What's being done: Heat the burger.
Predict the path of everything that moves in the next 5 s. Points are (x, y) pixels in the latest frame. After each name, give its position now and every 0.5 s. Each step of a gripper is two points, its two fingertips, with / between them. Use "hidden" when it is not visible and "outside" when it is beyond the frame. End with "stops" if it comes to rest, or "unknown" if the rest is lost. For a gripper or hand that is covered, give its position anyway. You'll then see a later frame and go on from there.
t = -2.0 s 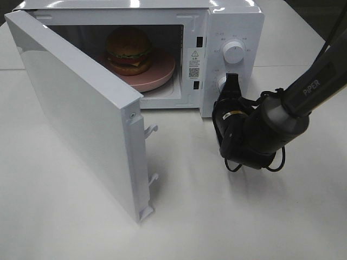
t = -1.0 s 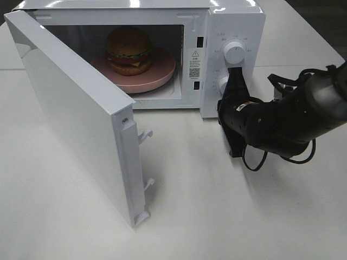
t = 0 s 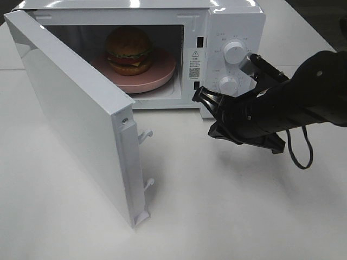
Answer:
right gripper: (208, 132)/(211, 135) (228, 151)/(232, 153) (257, 147)/(261, 148) (257, 138)/(275, 132) (248, 130)/(269, 124) (237, 122)/(257, 118) (221, 114)/(241, 111) (197, 104)/(216, 103) (179, 103)/(196, 101) (167, 103)/(179, 99) (155, 102)/(163, 92)

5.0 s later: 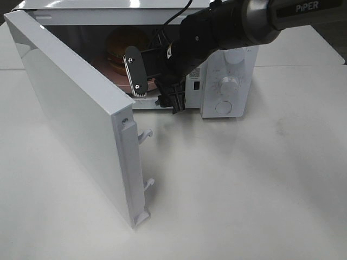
pink plate: (132, 69) (132, 69) (132, 69) (132, 69) (133, 69) (136, 70) (135, 73) (132, 78) (129, 78) (132, 85) (148, 95)
burger: (129, 51) (129, 51) (129, 51) (129, 51) (130, 51) (133, 52) (131, 55) (127, 60) (123, 60) (126, 65) (141, 73)
right gripper: (155, 102)/(163, 92) (148, 100)/(153, 87) (143, 99)/(146, 83) (140, 97)/(142, 81) (140, 94)/(141, 85) (141, 94)/(142, 88) (144, 97)/(145, 91) (148, 102)/(148, 96) (151, 102)/(151, 96) (159, 111)/(158, 104) (175, 123)/(174, 115)

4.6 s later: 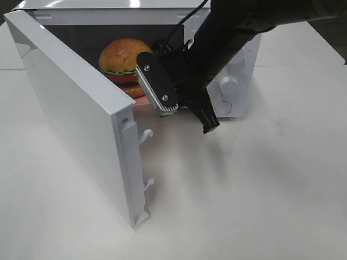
pink plate: (134, 87) (151, 97) (167, 107) (191, 115) (217, 122) (260, 132) (302, 148) (335, 152) (346, 146) (346, 143) (346, 152)
burger: (127, 68) (144, 74) (160, 80) (183, 84) (207, 87) (245, 93) (285, 109) (328, 117) (346, 115) hidden hidden
right gripper: (161, 114)/(160, 107) (179, 125)/(177, 117) (195, 136)/(194, 127) (223, 153)/(220, 140) (252, 169)/(246, 154) (290, 189)/(283, 173) (322, 211)/(317, 195) outside outside (346, 198)/(346, 184) (346, 193)/(346, 180)

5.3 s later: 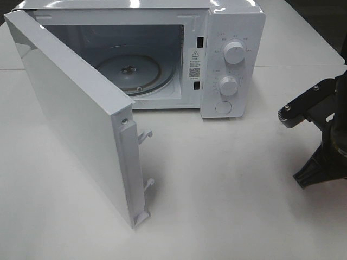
pink plate: (346, 162) (346, 177) (346, 182) (346, 186) stops
right gripper: (346, 187)/(346, 176) (340, 190)/(345, 181) (335, 192)/(342, 183) (330, 193)/(338, 184) (327, 195)/(337, 189) (326, 198)/(340, 197) (325, 202)/(342, 205) (336, 195)/(346, 200) outside outside outside

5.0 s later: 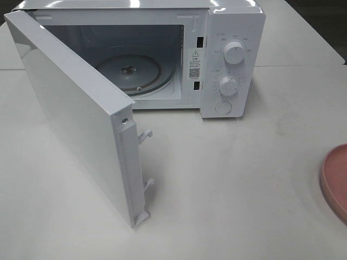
white microwave door: (80, 112) (80, 112) (80, 112) (80, 112) (80, 112) (80, 112) (80, 112) (80, 112) (80, 112) (80, 112) (91, 103)
left gripper: outside outside outside outside outside outside outside outside outside (16, 103)/(18, 109) (44, 100)/(46, 106)

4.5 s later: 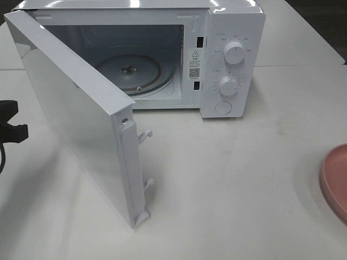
white microwave door: (80, 112) (91, 103) (103, 95) (113, 83) (113, 71) (113, 67) stops
left gripper: (16, 103)/(18, 109) (44, 100)/(46, 106) (72, 97)/(73, 103) (101, 84)/(102, 90) (133, 71)/(134, 77) (159, 69)/(161, 73) (169, 73)/(171, 76) (151, 76)/(154, 81) (132, 107)/(135, 110) (56, 118)/(60, 120) (8, 113)/(8, 114)

